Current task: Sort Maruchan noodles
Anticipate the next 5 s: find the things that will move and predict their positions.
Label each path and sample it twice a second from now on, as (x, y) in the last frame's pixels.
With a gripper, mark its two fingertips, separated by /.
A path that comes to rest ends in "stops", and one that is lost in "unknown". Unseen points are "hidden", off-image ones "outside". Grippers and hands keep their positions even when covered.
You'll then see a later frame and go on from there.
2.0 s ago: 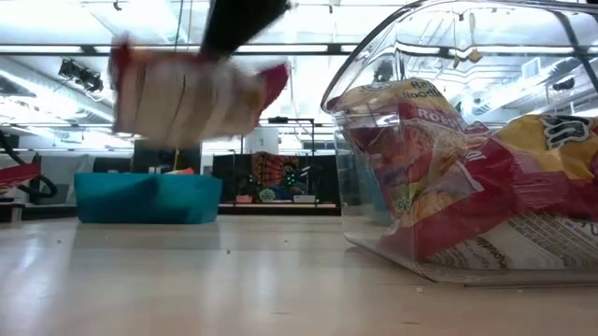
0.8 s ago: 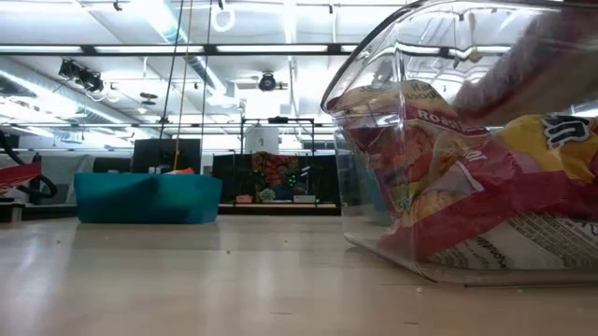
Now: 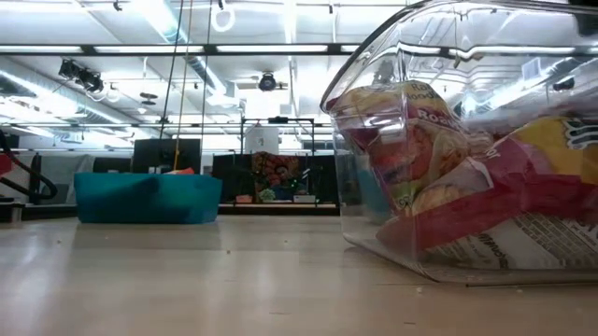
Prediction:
red and white ramen packet: (542, 138) (542, 154) (542, 163) stops
red and white ramen packet: (0, 166) hidden hidden (8, 200) (14, 217) (14, 217) (14, 217) (14, 216) (47, 182) (129, 100) (211, 19)
robot's right gripper: outside outside outside outside outside outside/(35, 146) (68, 234)/(67, 184) (53, 203)/(53, 192) (51, 162)/(51, 160) (106, 72)/(106, 71) outside

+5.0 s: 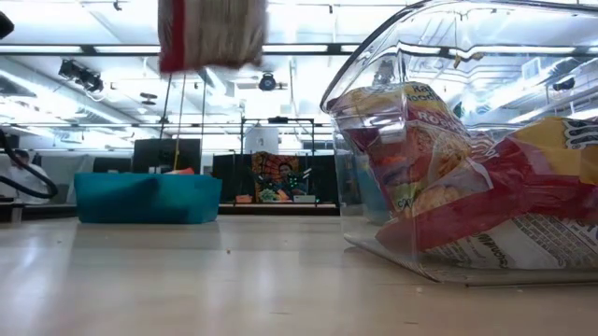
red and white ramen packet: (211, 19) (455, 22) (505, 78) (486, 73) (521, 92) (561, 111) (568, 114) (576, 116) stops
clear plastic bin: (481, 143) (481, 143) (481, 143) (481, 143) (481, 143) (478, 143) (472, 142) (467, 142) stops
red and yellow ramen packet: (411, 155) (411, 155) (411, 155) (411, 155) (411, 155) (408, 153) (404, 149) (399, 146) stops
robot's left gripper: outside outside outside outside outside outside outside outside outside (108, 59)/(86, 41) (134, 75)/(129, 70)
robot's right gripper: outside outside outside outside (551, 8)/(549, 8) outside outside/(590, 31) outside/(585, 112) (492, 33)/(486, 40) (458, 10)/(456, 14) (467, 30)/(465, 33)

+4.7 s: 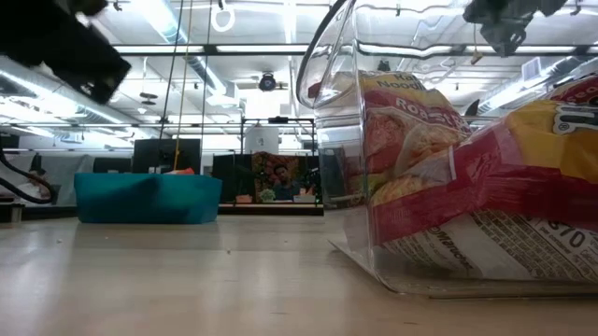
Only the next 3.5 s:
robot's left gripper: (126, 66)/(112, 54) (134, 74)/(131, 72) (127, 54)/(126, 53) (80, 40)/(79, 40) (85, 41)/(83, 40) stops
robot's right gripper: (462, 13)/(460, 17) (471, 34)/(470, 37) (479, 62)/(478, 64) (469, 65)/(469, 68) stops

